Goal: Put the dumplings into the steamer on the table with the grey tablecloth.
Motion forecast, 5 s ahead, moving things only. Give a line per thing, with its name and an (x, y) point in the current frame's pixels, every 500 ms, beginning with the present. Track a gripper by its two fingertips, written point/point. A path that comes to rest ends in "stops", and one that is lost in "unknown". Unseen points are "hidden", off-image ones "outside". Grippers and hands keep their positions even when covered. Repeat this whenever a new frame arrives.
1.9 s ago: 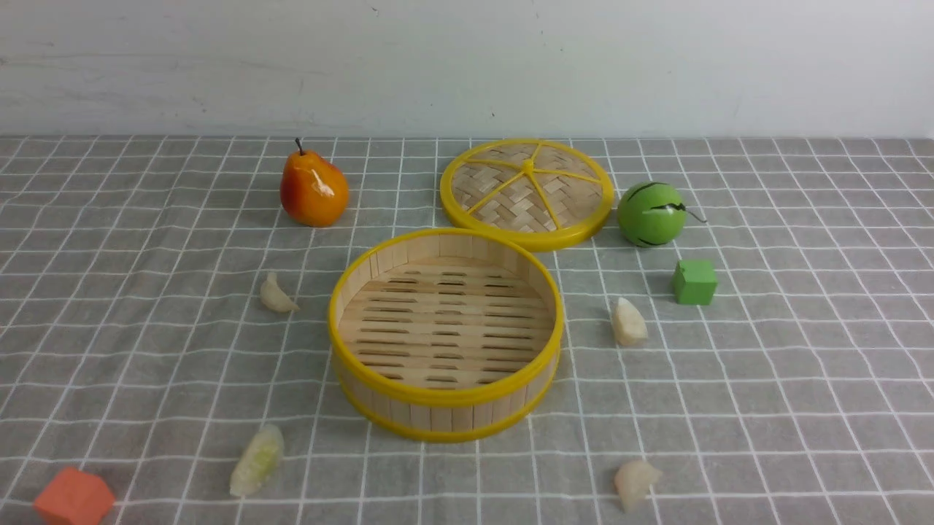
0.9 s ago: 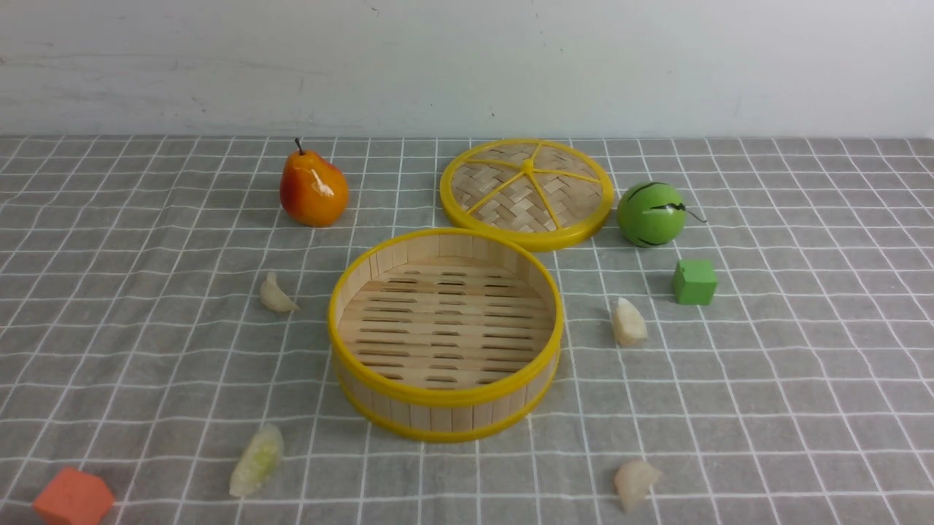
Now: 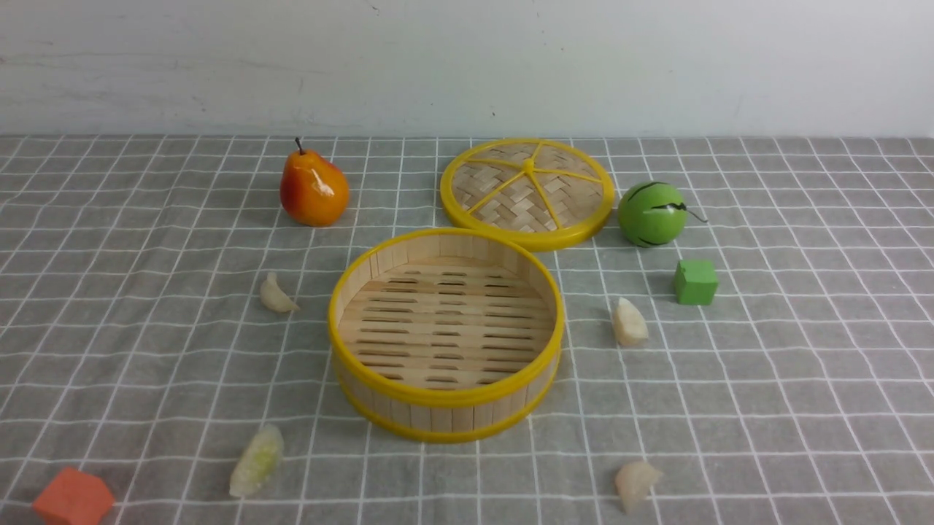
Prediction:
small white dumpling: (277, 295) (277, 295) (277, 295) (276, 295) (290, 296) (382, 298) (421, 295) stops
pale green dumpling: (257, 461) (257, 461) (257, 461) (257, 461) (257, 461) (257, 461) (257, 461) (257, 461) (267, 394) (365, 352) (395, 349)
robot's left gripper: outside outside (194, 283)/(194, 283) (255, 291)/(295, 281) (283, 269)/(301, 266) (412, 296)/(434, 299) (303, 266)/(361, 276) (249, 438)/(296, 449) (248, 431)/(279, 438) (373, 330)/(402, 333) (369, 319)/(432, 327)
robot's right gripper: outside outside (869, 446)/(871, 446) (807, 446)/(809, 445) (798, 440)/(799, 440) (785, 428)/(787, 428) (762, 433)/(764, 432) (754, 451)/(756, 450) (752, 452)/(755, 452) (752, 435)/(756, 435) (741, 390)/(746, 389)

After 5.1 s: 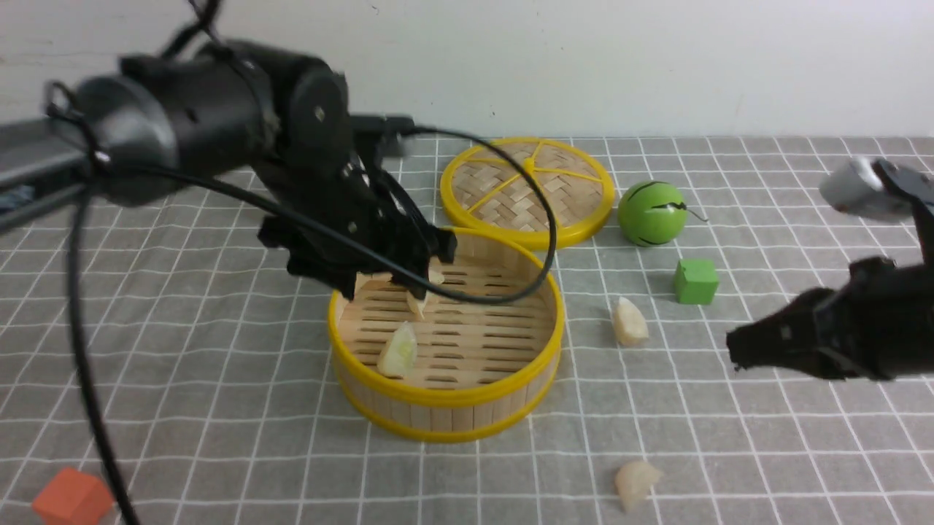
white dumpling: (629, 322) (629, 322) (629, 326) (553, 313) (477, 299) (477, 298) stops
robot's left gripper: (360, 282)/(425, 288) (121, 231)/(121, 231) outside outside outside outside outside stops
robot's right gripper: (730, 351)/(735, 351) (638, 314)/(676, 306) (610, 324)/(637, 323) (514, 215)/(543, 212) (448, 295)/(491, 285) (594, 302)/(654, 281) (598, 478)/(653, 466) (613, 493)/(649, 477) (639, 461)/(655, 450) (501, 287)/(517, 276) (451, 343)/(496, 318)

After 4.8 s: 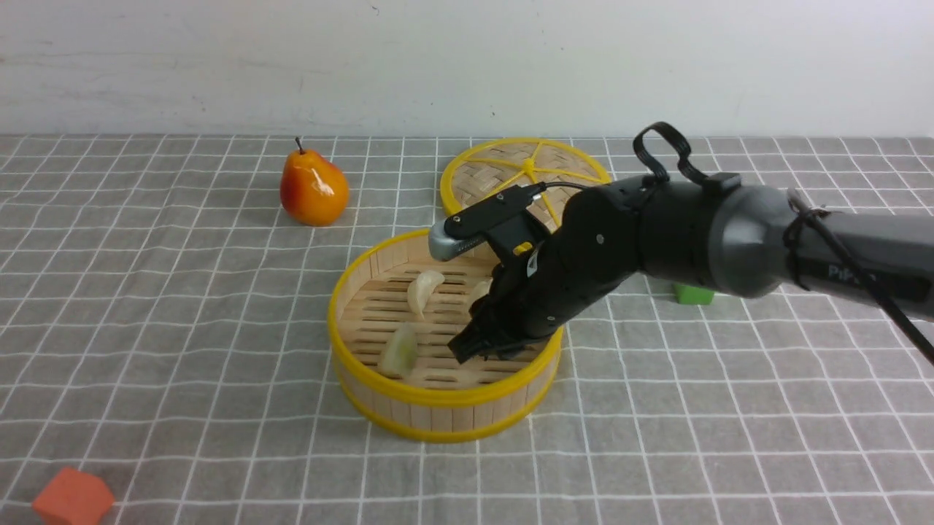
robot's right gripper: (475, 345)/(495, 332) (512, 242)/(564, 208) (799, 235)/(799, 235) (780, 494)/(780, 494) outside outside stops

